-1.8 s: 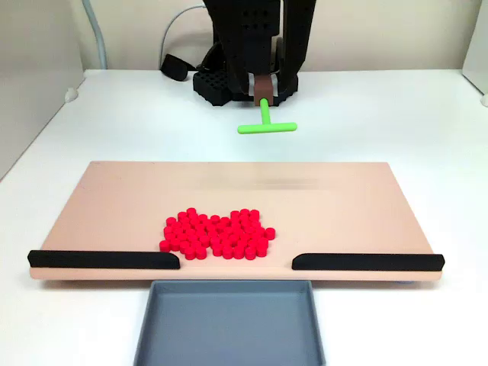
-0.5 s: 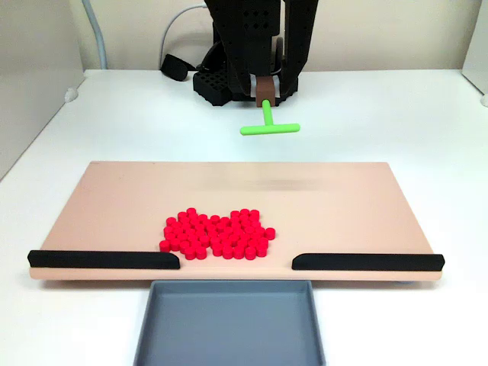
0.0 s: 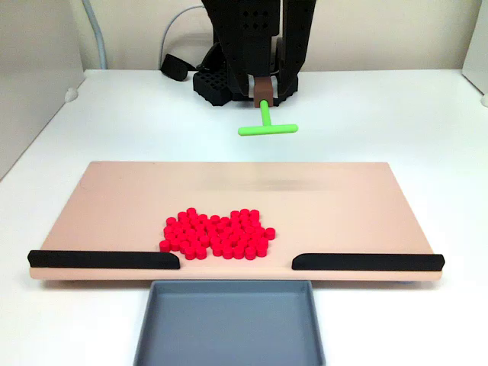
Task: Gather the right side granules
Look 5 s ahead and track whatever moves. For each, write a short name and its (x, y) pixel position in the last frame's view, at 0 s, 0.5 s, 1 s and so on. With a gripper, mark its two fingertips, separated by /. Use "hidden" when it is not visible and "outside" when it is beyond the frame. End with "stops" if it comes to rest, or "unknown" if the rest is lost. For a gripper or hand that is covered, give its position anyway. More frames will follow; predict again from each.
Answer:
green T-shaped pusher with brown handle: (266, 111) (265, 111) (260, 110) (244, 109) (223, 104) (185, 106) (148, 127) (133, 155) (117, 184) (114, 198) (115, 211)
gripper: (273, 91)/(263, 91) (272, 91)/(262, 91) (268, 91)/(258, 91) (246, 90)/(236, 91) (217, 87)/(207, 89) (157, 80)/(150, 85) (111, 116)/(105, 121) (81, 147)/(73, 152) (91, 171)/(84, 177) (88, 184)/(81, 190) (91, 199)/(84, 206)

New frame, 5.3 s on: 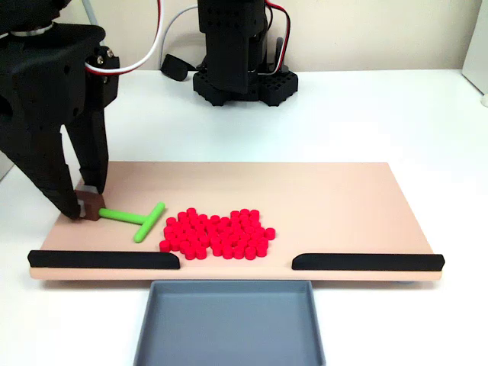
green T-shaped pusher with brown handle: (118, 215) (124, 218) (127, 220) (136, 220) (141, 220) (145, 221) (150, 221) (155, 222) (159, 222) (164, 223) (171, 224)
pile of red granules: (217, 234) (217, 234) (217, 234) (218, 234) (221, 234) (223, 234) (225, 235) (227, 235) (229, 235) (230, 236) (233, 236)
gripper: (93, 202)/(86, 209) (97, 206)/(91, 213) (102, 207)/(95, 214) (108, 209)/(102, 216) (114, 209)/(108, 216) (117, 209)/(111, 216) (122, 210)/(116, 217) (125, 210)/(120, 217) (129, 210)/(123, 218) (132, 211)/(127, 218) (139, 212)/(134, 219)

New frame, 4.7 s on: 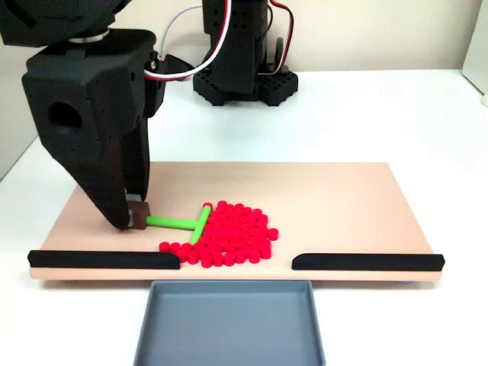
green T-shaped pusher with brown handle: (166, 223) (174, 224) (176, 224) (170, 224) (131, 203) (185, 134) (212, 113) (240, 92) (250, 87) (248, 93) (247, 98)
gripper: (135, 211)/(130, 219) (141, 212)/(137, 220) (144, 213)/(140, 220) (138, 212)/(133, 219) (102, 193)/(95, 200) (159, 122)/(151, 127) (225, 72)/(215, 72) (270, 84)/(260, 83) (258, 81)/(248, 81) stops

